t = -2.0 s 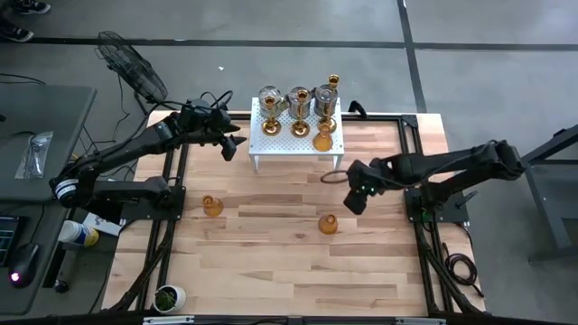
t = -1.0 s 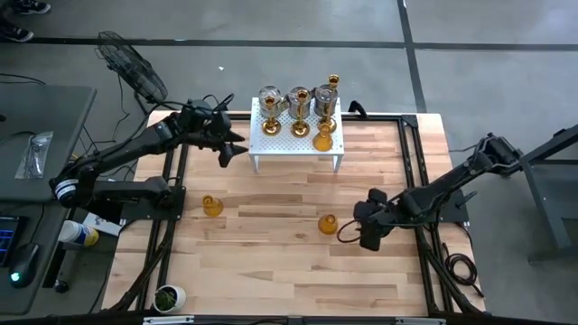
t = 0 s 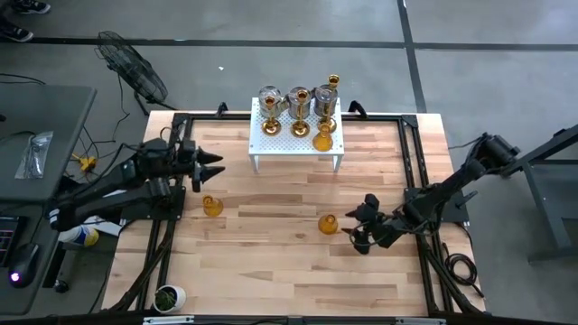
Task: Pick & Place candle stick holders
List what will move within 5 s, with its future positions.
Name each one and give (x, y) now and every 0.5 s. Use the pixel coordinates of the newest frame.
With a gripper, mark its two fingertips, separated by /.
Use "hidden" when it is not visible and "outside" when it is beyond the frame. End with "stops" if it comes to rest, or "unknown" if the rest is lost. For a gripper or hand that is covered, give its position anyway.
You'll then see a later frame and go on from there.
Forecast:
amber glass candlestick holder: (329, 224) (329, 224) (329, 224) (329, 224) (329, 224) (329, 224) (325, 218) (315, 204) (305, 191) hidden hidden
robot's right gripper: (341, 230)/(344, 217) (332, 230)/(335, 217) (324, 227)/(328, 214) (322, 227)/(325, 214) (322, 227)/(325, 214) (322, 226)/(324, 218) (322, 226)/(324, 219) (316, 222)/(318, 216) (298, 202)/(301, 196) (290, 165)/(295, 160) (283, 144)/(289, 140)

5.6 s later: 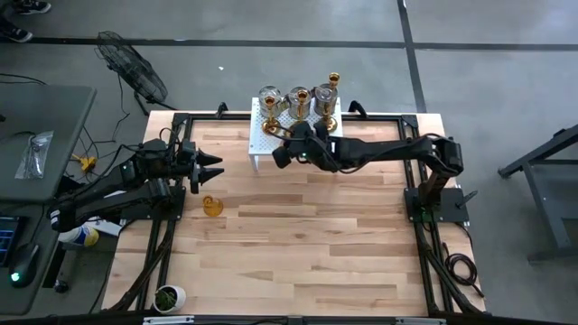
robot's right gripper: (283, 136)/(289, 132) (284, 134)/(290, 130) (285, 135)/(292, 132) (288, 133)/(295, 130) (288, 132)/(295, 130) (287, 132)/(297, 129) (287, 132)/(297, 128) (285, 133)/(298, 128) (284, 133)/(300, 126) (283, 131)/(299, 124) (281, 129)/(297, 122)

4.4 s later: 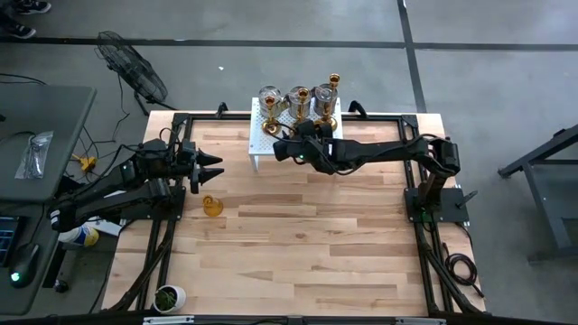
robot's right gripper: (283, 131)/(299, 125) (282, 130)/(297, 123) (283, 126)/(299, 119) (273, 145)/(285, 133) (278, 166)/(280, 164) (286, 156)/(286, 156) (289, 149)/(289, 149) (288, 148)/(288, 148) (282, 158)/(282, 158) (301, 189)/(301, 189) (336, 196)/(336, 196)

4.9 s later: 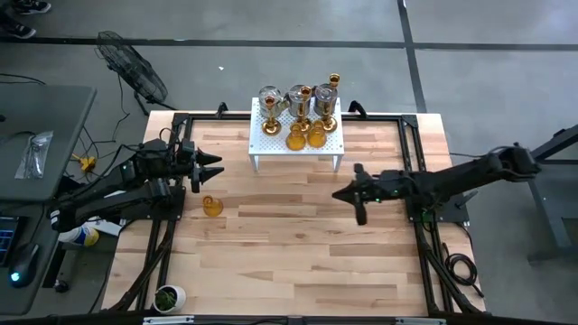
robot's right gripper: (330, 196)/(330, 196) (347, 196)/(347, 196) (352, 198)/(352, 198) (361, 206)/(361, 206) (363, 186)/(363, 186) stops

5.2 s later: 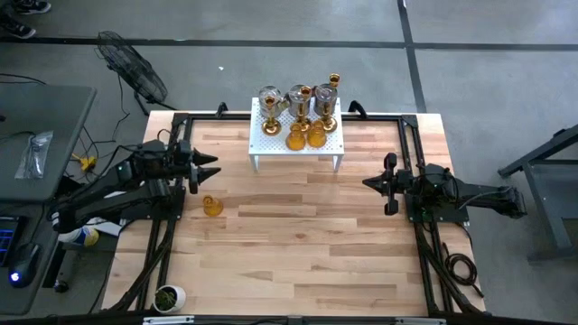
robot's left gripper: (218, 160)/(221, 169) (211, 165)/(215, 172) (204, 177)/(212, 182) (204, 192)/(212, 199) (201, 203)/(208, 211) (196, 213)/(206, 220) (201, 213)/(211, 218) (206, 213)/(215, 219) (208, 214)/(217, 220) (205, 211)/(214, 218) (202, 206)/(216, 217)

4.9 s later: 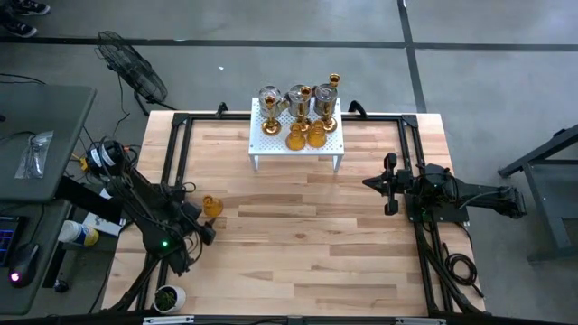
amber glass candlestick holder: (212, 206) (212, 206) (212, 206) (213, 206) (213, 207) (213, 207) (215, 205) (222, 194) (246, 187) (260, 173) (266, 155)
robot's left gripper: (201, 209)/(215, 219) (203, 198)/(218, 211) (206, 196)/(221, 207) (208, 198)/(218, 205) (210, 199)/(216, 204) (210, 199)/(216, 203) (213, 196)/(218, 201) (218, 185)/(225, 189) (241, 174)/(248, 179) (260, 164)/(267, 169) (269, 147)/(275, 153)

